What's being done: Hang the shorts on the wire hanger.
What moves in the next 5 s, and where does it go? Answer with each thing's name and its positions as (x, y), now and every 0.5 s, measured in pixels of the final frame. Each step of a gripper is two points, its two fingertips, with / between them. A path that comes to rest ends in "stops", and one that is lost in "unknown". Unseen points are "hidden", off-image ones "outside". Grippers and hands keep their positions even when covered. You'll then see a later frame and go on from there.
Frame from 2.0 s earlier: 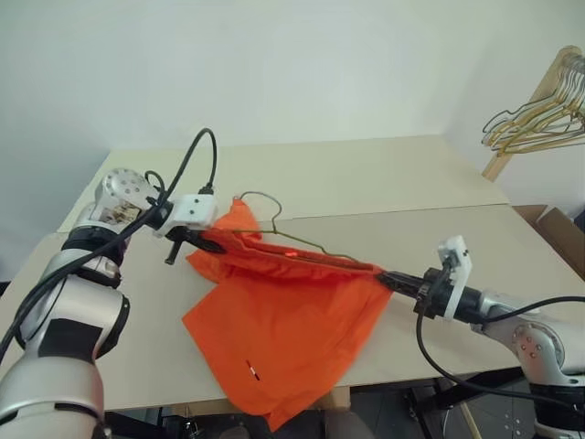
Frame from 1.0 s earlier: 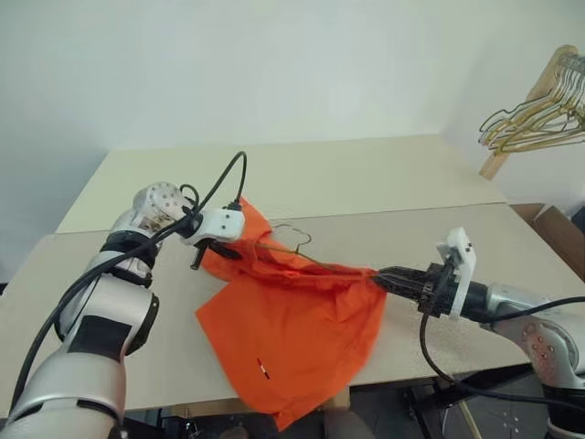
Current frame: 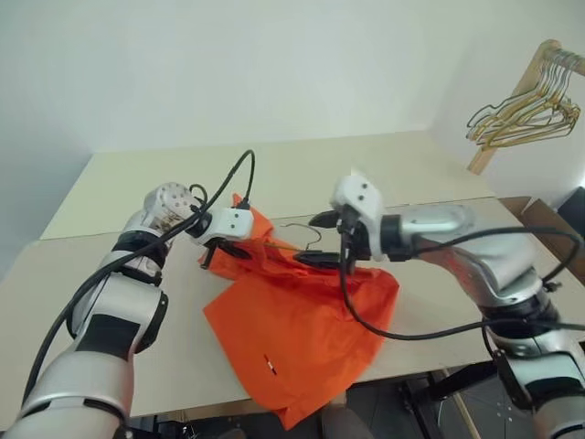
orange shorts: (300, 316) (301, 315) (302, 313) (306, 313) (314, 313) (321, 313) (318, 311) (320, 311) (321, 311) (321, 312) (325, 314)
gold wire hanger: (305, 257) (306, 254) (309, 249) (318, 245) (326, 240) (339, 241) (348, 244) (349, 244) (347, 245) stops
left gripper: (252, 255)/(252, 258) (252, 255)/(252, 258) (246, 236)/(243, 253) (242, 215)/(237, 242) (245, 229)/(244, 237) (241, 222)/(241, 225) (229, 217)/(229, 220) (232, 218)/(231, 224) (236, 213)/(233, 228) (223, 215)/(222, 245) (271, 208)/(260, 246)
right gripper: (308, 223)/(292, 257) (302, 249)/(295, 263) (300, 254)/(298, 258) (309, 250)/(307, 252) (315, 245)/(313, 248) (326, 246)/(324, 250) (337, 252)/(335, 254) (337, 252)/(335, 254) (334, 252)/(332, 255) stops

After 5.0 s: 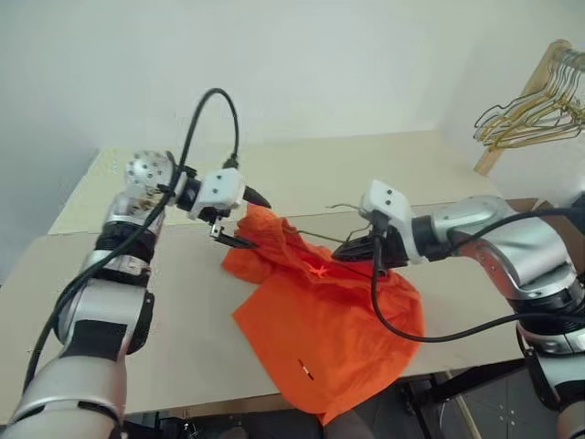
orange shorts: (325, 314) (323, 314) (323, 315) (323, 316) (323, 314) (324, 313) (324, 309) (324, 306) (325, 301) (355, 285) (432, 261)
gold wire hanger: (345, 247) (342, 247) (338, 249) (335, 252) (335, 248) (335, 245) (336, 237) (337, 230) (359, 223) (427, 211) (505, 187)
left gripper: (271, 208)/(260, 246) (280, 233)/(276, 251) (278, 241)/(277, 248) (275, 243)/(275, 247) (277, 241)/(277, 244) (275, 239)/(275, 242) (274, 236)/(274, 240) (281, 230)/(279, 238) (283, 170)/(285, 215) (288, 121)/(306, 159) (299, 104)/(331, 132)
right gripper: (333, 254)/(331, 257) (330, 254)/(329, 257) (329, 250)/(326, 256) (347, 232)/(340, 262) (399, 250)/(387, 288) (385, 261)/(372, 293) (379, 265)/(375, 273) (373, 272)/(371, 274) (381, 283)/(379, 286) (413, 287)/(411, 290) (481, 268)/(479, 271)

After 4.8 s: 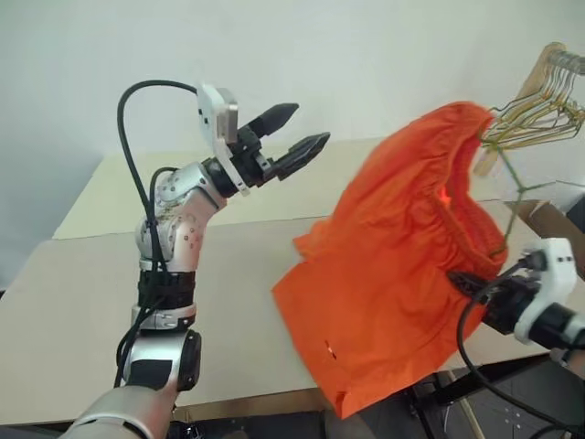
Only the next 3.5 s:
orange shorts: (398, 263) (482, 258) (533, 259) (555, 266) (568, 275) (578, 284) (581, 290) (581, 289)
left gripper: (299, 105)/(330, 134) (300, 103)/(333, 129) (303, 97)/(335, 125) stops
right gripper: (449, 273)/(447, 275) (528, 261)/(527, 265) outside outside outside outside outside outside

